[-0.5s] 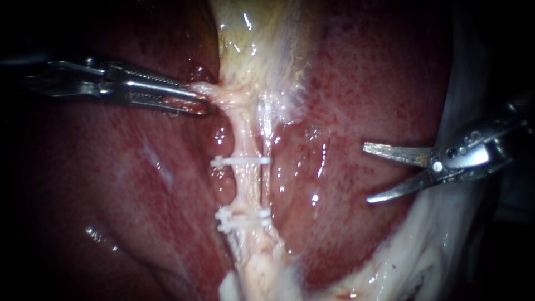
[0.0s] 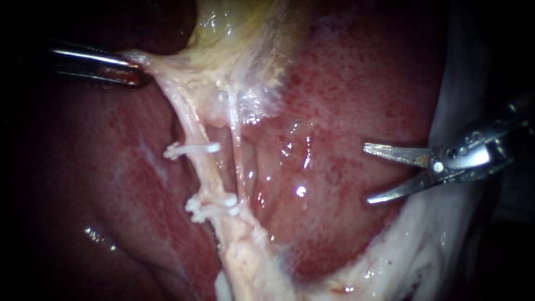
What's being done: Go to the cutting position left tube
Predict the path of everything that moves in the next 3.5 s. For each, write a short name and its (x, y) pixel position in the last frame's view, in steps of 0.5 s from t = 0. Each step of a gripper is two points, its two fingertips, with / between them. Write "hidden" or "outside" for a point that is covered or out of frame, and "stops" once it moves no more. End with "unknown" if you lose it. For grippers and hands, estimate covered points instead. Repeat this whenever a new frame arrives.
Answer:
left gripper: (149, 71)/(145, 82) (151, 72)/(148, 83) (154, 74)/(150, 85) (156, 75)/(152, 86) stops
right gripper: (364, 147)/(367, 201) (319, 152)/(319, 202) (274, 157)/(272, 203) (229, 161)/(224, 205) (221, 168)/(212, 209) (203, 175)/(195, 214) (162, 175)/(169, 212) (150, 176)/(156, 214)

